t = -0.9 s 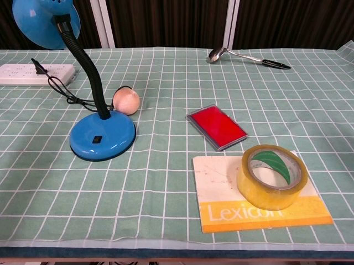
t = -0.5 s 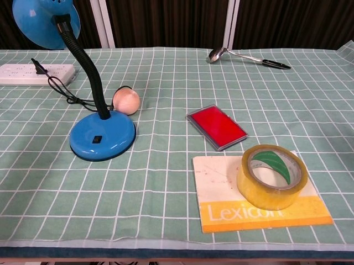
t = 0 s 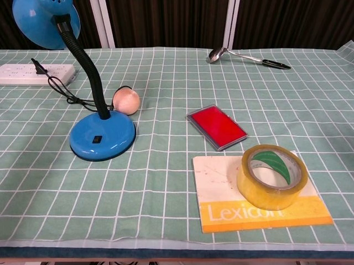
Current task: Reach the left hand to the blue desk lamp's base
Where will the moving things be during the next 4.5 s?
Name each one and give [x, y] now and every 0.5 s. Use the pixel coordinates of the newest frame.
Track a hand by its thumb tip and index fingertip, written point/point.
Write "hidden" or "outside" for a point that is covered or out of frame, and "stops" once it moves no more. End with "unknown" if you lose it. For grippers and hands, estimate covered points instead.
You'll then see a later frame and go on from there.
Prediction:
left robot hand: outside [0, 121]/[19, 83] [32, 143]/[59, 128] [57, 148]/[83, 139] [68, 147]/[93, 140] [73, 147]/[97, 141] [74, 146]/[98, 141] [75, 148]/[98, 142] [69, 144]/[93, 132] [59, 113]/[80, 89]

